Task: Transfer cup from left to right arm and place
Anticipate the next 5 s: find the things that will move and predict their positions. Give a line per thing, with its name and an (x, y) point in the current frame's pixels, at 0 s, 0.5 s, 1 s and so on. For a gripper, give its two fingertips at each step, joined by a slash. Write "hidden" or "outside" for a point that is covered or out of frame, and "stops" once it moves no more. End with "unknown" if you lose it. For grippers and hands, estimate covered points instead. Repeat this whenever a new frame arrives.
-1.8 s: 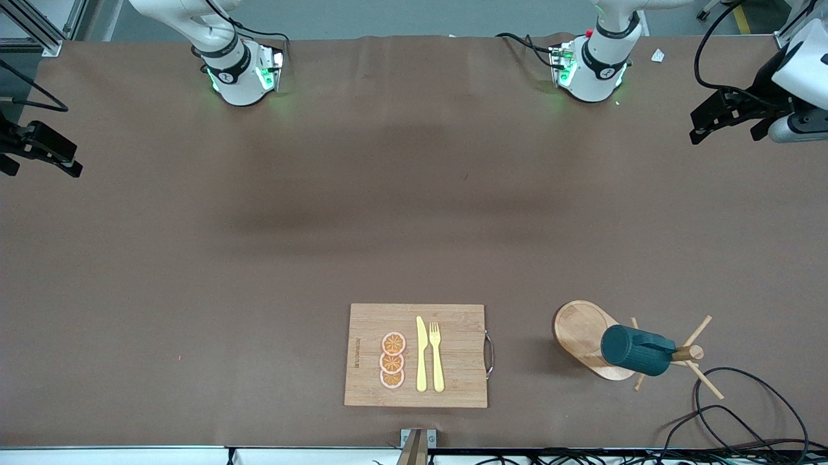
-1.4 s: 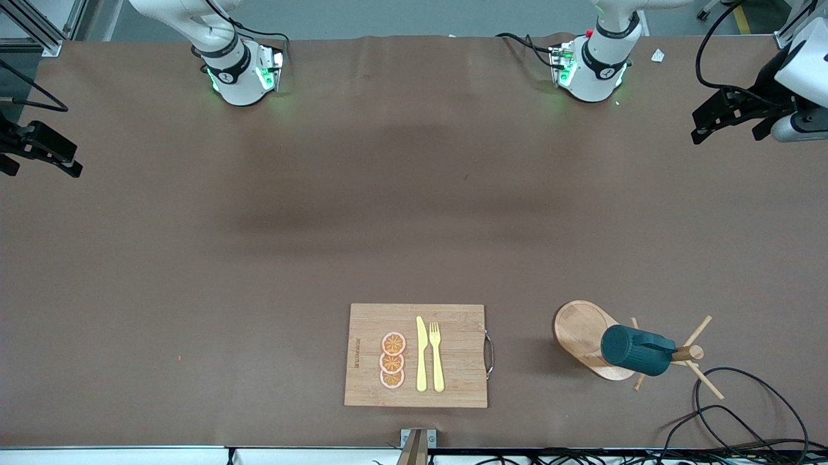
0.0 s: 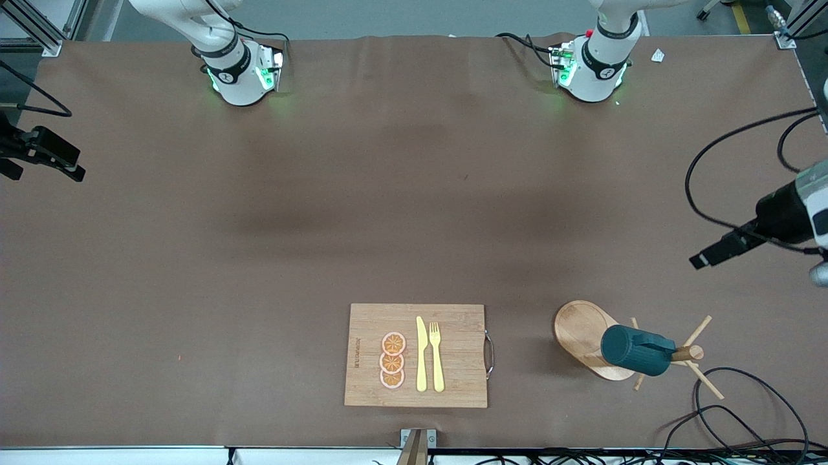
dark teal cup: (638, 350) (638, 350) (638, 350) (638, 350) (638, 350) (638, 350) (638, 350) (635, 351) (634, 354) (634, 354) (620, 343)
robot's left gripper: (693, 265)/(725, 246) (675, 331)/(684, 294) (669, 361)/(665, 320) (658, 366)/(652, 324) (647, 368)/(640, 326) (646, 370)/(636, 329) (642, 371)/(632, 330) stops

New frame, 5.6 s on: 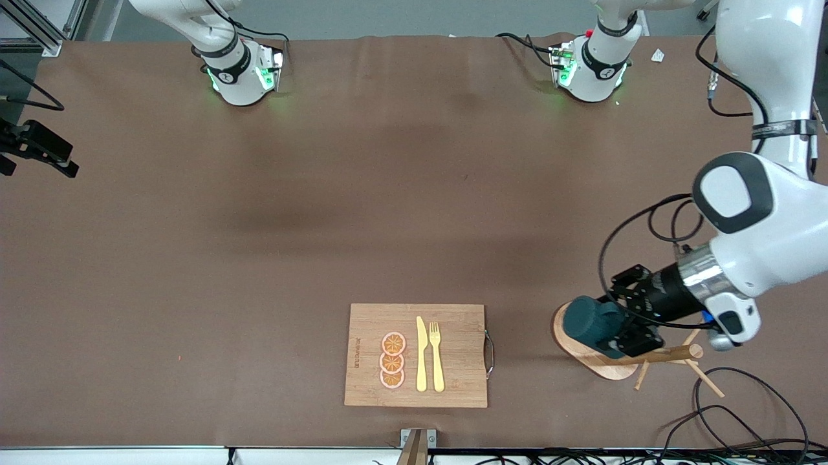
dark teal cup: (596, 324) (514, 291) (450, 269) (431, 260) (413, 250) (408, 243) stops
robot's left gripper: (600, 346)/(597, 308) (500, 306)/(515, 275) (428, 272)/(456, 253) (403, 255)/(433, 243) (398, 253)/(427, 243) (390, 248)/(422, 237) (384, 219)/(415, 207) (383, 187)/(413, 169) (406, 170)/(442, 146) (484, 185)/(525, 156) (587, 226)/(632, 199)
robot's right gripper: (15, 171)/(73, 173) (15, 171)/(73, 173) (17, 171)/(75, 173) (18, 171)/(76, 173) (18, 172)/(75, 174) (36, 182)/(90, 182) (116, 209)/(164, 201) (214, 242)/(256, 232) (272, 256)/(310, 246) (322, 248)/(358, 241) (374, 236)/(407, 231)

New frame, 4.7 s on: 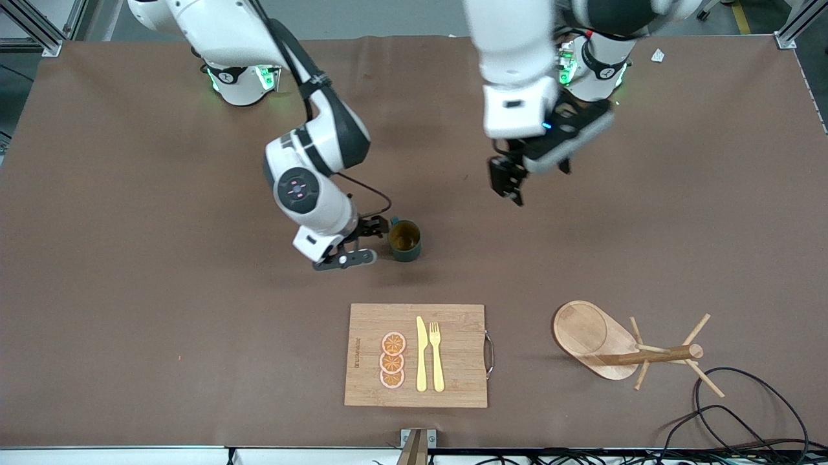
dark teal cup: (405, 240) (404, 242) (404, 244) (329, 273) (224, 296) (202, 290) (197, 285) stops
robot's left gripper: (520, 203)/(562, 173) (611, 233)/(655, 207) (651, 216)/(705, 203) (698, 173)/(756, 166) (711, 159)/(771, 154) (724, 134)/(782, 130) (704, 130)/(762, 129) (697, 133)/(754, 132) stops
robot's right gripper: (344, 240)/(380, 234) (378, 239)/(406, 236) (388, 244)/(390, 244) (317, 280)/(318, 280) (199, 303)/(201, 303) (167, 300)/(169, 299) (178, 296)/(181, 294) (161, 311)/(186, 293) (112, 299)/(152, 279) (54, 233)/(101, 226) (16, 184)/(67, 182)

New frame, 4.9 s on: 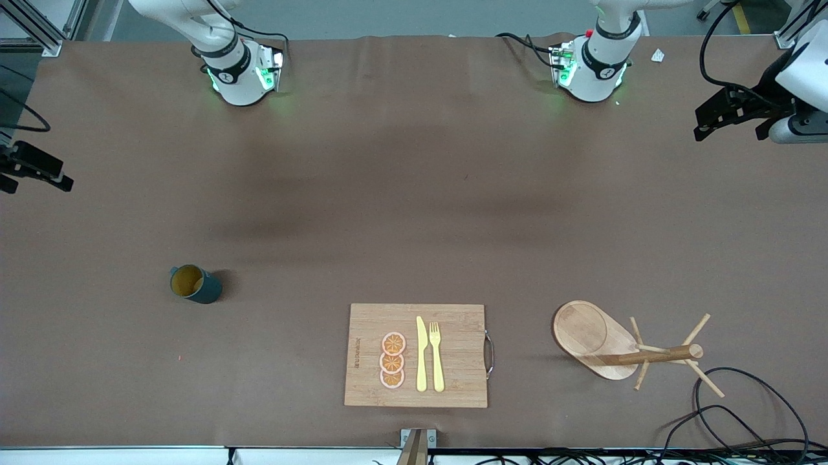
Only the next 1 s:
robot's right gripper: (17, 188)/(69, 186) (33, 187)/(84, 184) (33, 185)/(86, 181)

